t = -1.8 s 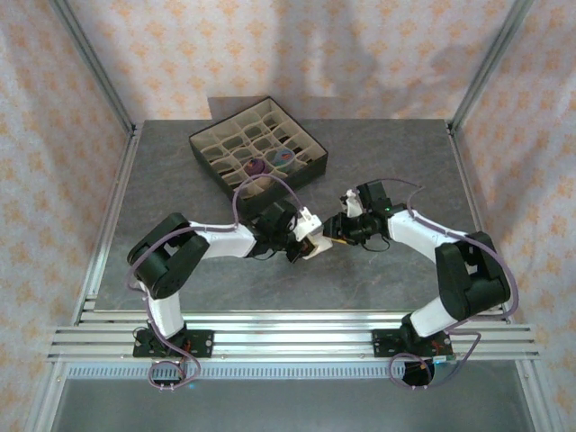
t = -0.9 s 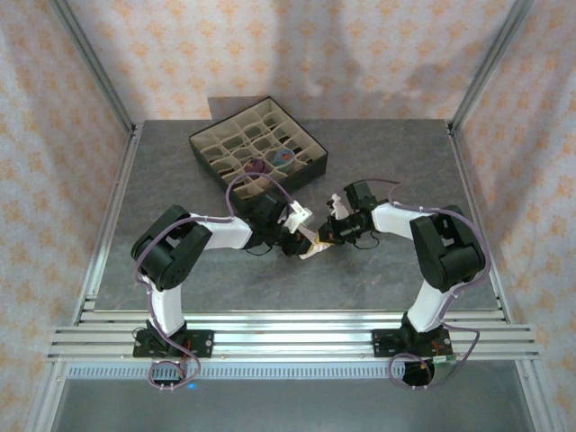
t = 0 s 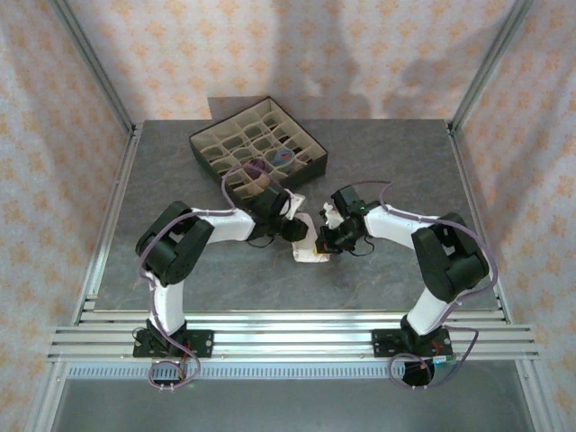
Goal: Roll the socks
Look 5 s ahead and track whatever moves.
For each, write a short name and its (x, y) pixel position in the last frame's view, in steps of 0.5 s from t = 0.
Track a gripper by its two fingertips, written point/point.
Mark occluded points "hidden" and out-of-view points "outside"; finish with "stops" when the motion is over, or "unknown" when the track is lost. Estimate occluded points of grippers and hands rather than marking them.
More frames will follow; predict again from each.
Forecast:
white socks: (308, 239) (309, 239) (307, 239) (303, 236) (303, 236) (304, 235) (303, 236) (300, 238) (296, 239) (300, 239) (303, 239)
robot's left gripper: (300, 229)/(305, 231) (310, 226)/(314, 229) (301, 218)/(305, 227) (307, 247)/(307, 260) (307, 253)/(307, 253) (303, 250)/(304, 250) (304, 247)/(304, 247) (300, 244)/(303, 248) (288, 221)/(294, 226) (298, 219)/(303, 223) (302, 219)/(307, 226)
robot's right gripper: (318, 252)/(318, 252) (318, 251)/(318, 251) (316, 251)/(316, 251) (314, 251)/(314, 251) (311, 249)/(318, 251) (317, 242)/(327, 245) (314, 238)/(323, 240) (310, 245)/(310, 245) (309, 249)/(309, 249) (314, 253)/(314, 253) (314, 253)/(314, 253)

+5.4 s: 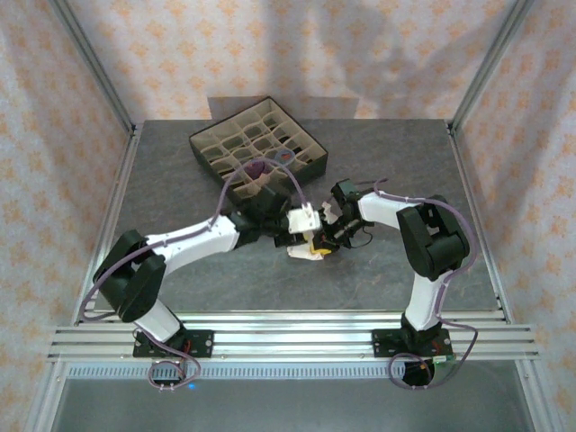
robot's left gripper: (305, 220)/(307, 236) (309, 242)/(309, 256) (311, 253)/(311, 253) (306, 244)/(306, 244) (304, 245)/(304, 245) (305, 246)/(305, 246) (298, 241)/(300, 249) (297, 241)/(299, 255) (298, 251)/(298, 252) (301, 257)/(301, 257) (301, 259)/(301, 260)
robot's right gripper: (314, 252)/(314, 252) (314, 252)/(314, 252) (315, 251)/(316, 251) (319, 243)/(328, 247) (315, 236)/(323, 238) (311, 249)/(319, 250) (311, 253)/(311, 253) (311, 256)/(311, 256) (312, 250)/(316, 251) (301, 238)/(303, 239) (299, 241)/(299, 241)

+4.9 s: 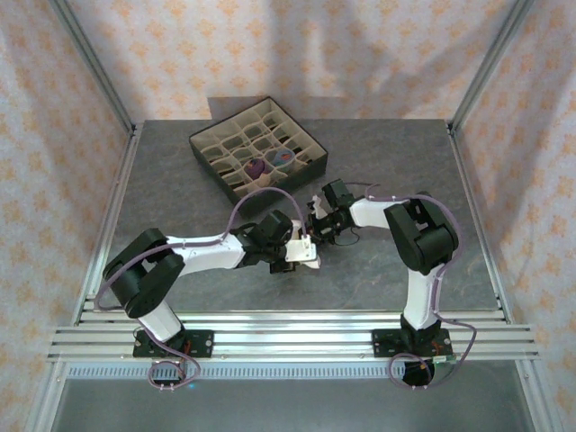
white socks: (303, 246) (308, 246) (310, 245) (310, 245) (309, 244) (309, 244) (308, 244) (300, 241) (295, 238) (295, 237) (298, 234)
robot's left gripper: (300, 259)/(300, 259) (307, 262)/(307, 262) (308, 254)/(308, 254) (308, 253)/(309, 253) (305, 251)/(308, 253) (305, 250)/(307, 252) (305, 250)/(307, 252) (295, 245)/(299, 249) (287, 243)/(291, 252) (297, 247)/(298, 258) (298, 248)/(298, 248)
robot's right gripper: (299, 242)/(299, 242) (301, 239)/(302, 239) (318, 233)/(324, 237) (322, 242)/(330, 245) (316, 245)/(323, 248) (325, 242)/(334, 246) (316, 248)/(324, 251) (310, 246)/(311, 246) stops

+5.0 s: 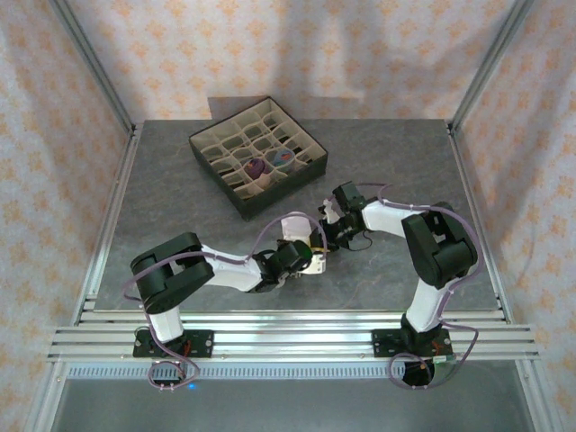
robot's left gripper: (298, 248)/(298, 248) (296, 248)/(296, 248) (292, 249)/(292, 249) (288, 241)/(288, 241) (291, 236)/(291, 236) (293, 232)/(293, 232) (293, 231)/(293, 231) (292, 229)/(292, 229) (293, 229)/(293, 229) (291, 228)/(295, 232) (299, 226)/(301, 240)
robot's right gripper: (310, 248)/(313, 248) (316, 227)/(323, 230) (295, 231)/(300, 232) (296, 235)/(299, 236) (300, 231)/(307, 233) (315, 225)/(322, 228) (307, 221)/(315, 222) (296, 221)/(302, 220) (300, 223)/(305, 223) (304, 224)/(305, 225) (306, 228)/(307, 228)

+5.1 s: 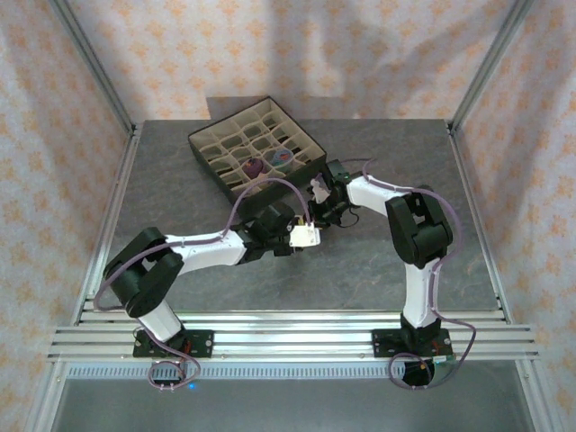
white socks: (299, 229) (303, 229) (302, 226) (300, 223) (299, 224) (295, 228) (300, 239) (303, 242) (305, 245) stops
robot's left gripper: (300, 226)/(302, 240) (302, 234)/(302, 235) (302, 231)/(302, 231) (299, 223)/(299, 223) (300, 223)/(300, 223) (296, 227)/(298, 229) (291, 227)/(295, 235) (302, 234)/(307, 247) (307, 243)/(307, 244) (299, 246)/(299, 246) (301, 248)/(301, 248)
robot's right gripper: (306, 229)/(307, 229) (305, 229)/(312, 230) (314, 229)/(325, 231) (313, 217)/(323, 220) (307, 216)/(317, 220) (304, 222)/(304, 222) (313, 235)/(313, 235) (316, 237)/(317, 237) (318, 237)/(325, 238) (326, 222)/(339, 218) (320, 242)/(328, 224)

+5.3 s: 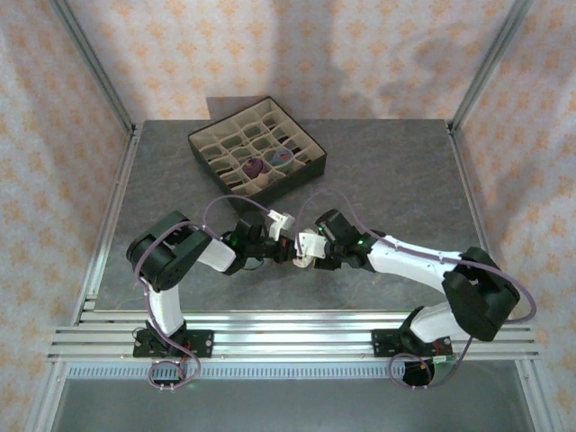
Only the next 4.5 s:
white socks: (304, 249) (303, 249) (302, 248) (295, 252) (288, 256) (283, 256) (286, 241) stops
robot's left gripper: (305, 250)/(305, 250) (303, 249)/(303, 249) (304, 249)/(304, 249) (296, 243)/(297, 243) (289, 245)/(294, 245) (261, 233)/(282, 242) (234, 215)/(259, 234) (261, 226)/(277, 254) (274, 228)/(282, 253) (281, 245)/(281, 246)
robot's right gripper: (317, 258)/(319, 239) (311, 258)/(311, 237) (308, 260)/(307, 240) (301, 249)/(301, 248) (294, 255)/(294, 255) (290, 255)/(290, 255) (293, 230)/(294, 230) (289, 231)/(290, 231) (292, 250)/(292, 250) (291, 249)/(289, 244)

